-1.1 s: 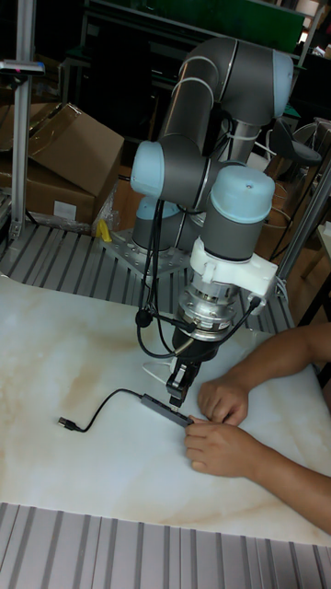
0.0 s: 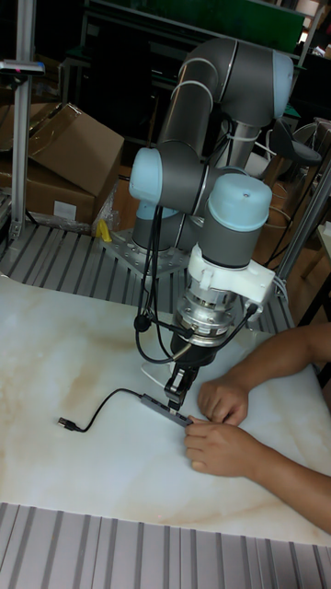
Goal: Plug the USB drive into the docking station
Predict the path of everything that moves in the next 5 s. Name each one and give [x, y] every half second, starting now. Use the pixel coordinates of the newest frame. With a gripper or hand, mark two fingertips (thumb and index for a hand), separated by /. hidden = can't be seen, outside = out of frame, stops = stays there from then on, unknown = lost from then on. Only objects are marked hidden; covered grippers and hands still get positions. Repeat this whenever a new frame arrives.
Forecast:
gray docking station: [167, 411] [167, 412] [167, 412] [167, 412] [167, 411] [168, 411] [169, 410] [169, 410] [169, 410] [166, 411] [160, 415]
black robot gripper: [173, 409]/[176, 405] [173, 409]/[176, 404] [172, 409]/[175, 404] [171, 408]/[174, 404] [173, 408]/[176, 404] [174, 408]/[177, 403] [175, 408]/[178, 403] [175, 408]/[178, 404] [175, 409]/[178, 404] [170, 396]/[173, 392] [157, 362]/[160, 360]
human hand on the left: [189, 416]/[186, 429] [189, 416]/[186, 429] [189, 416]/[186, 429] [189, 416]/[186, 429] [190, 416]/[187, 428] [191, 416]/[187, 428] [192, 417]/[188, 427] [193, 416]/[188, 427] [193, 416]/[188, 427] [197, 418]/[190, 428] [206, 421]/[195, 430]

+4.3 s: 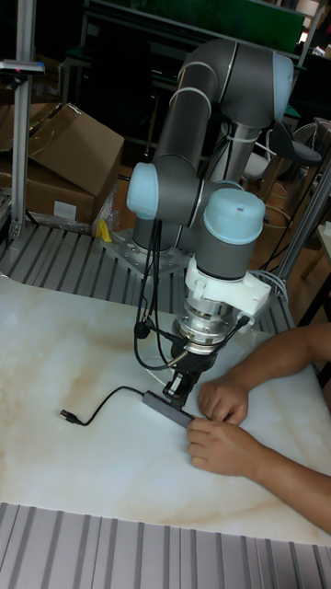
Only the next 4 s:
white USB plug: [176, 406] [171, 408] [166, 409] [162, 410] stops
gray docking station: [169, 410] [163, 413] [156, 417] [152, 420] stops
black robot gripper: [175, 409]/[178, 404] [162, 376]/[165, 372] [149, 342]/[153, 341] [138, 316]/[143, 315] [138, 315]/[142, 315] [137, 314]/[141, 315] [138, 317]/[143, 318] [142, 322]/[146, 323] [145, 327]/[149, 328]
human hand on the left: [193, 416]/[188, 427] [202, 420]/[193, 429] [212, 423]/[198, 431] [219, 426]/[202, 433] outside outside outside outside outside

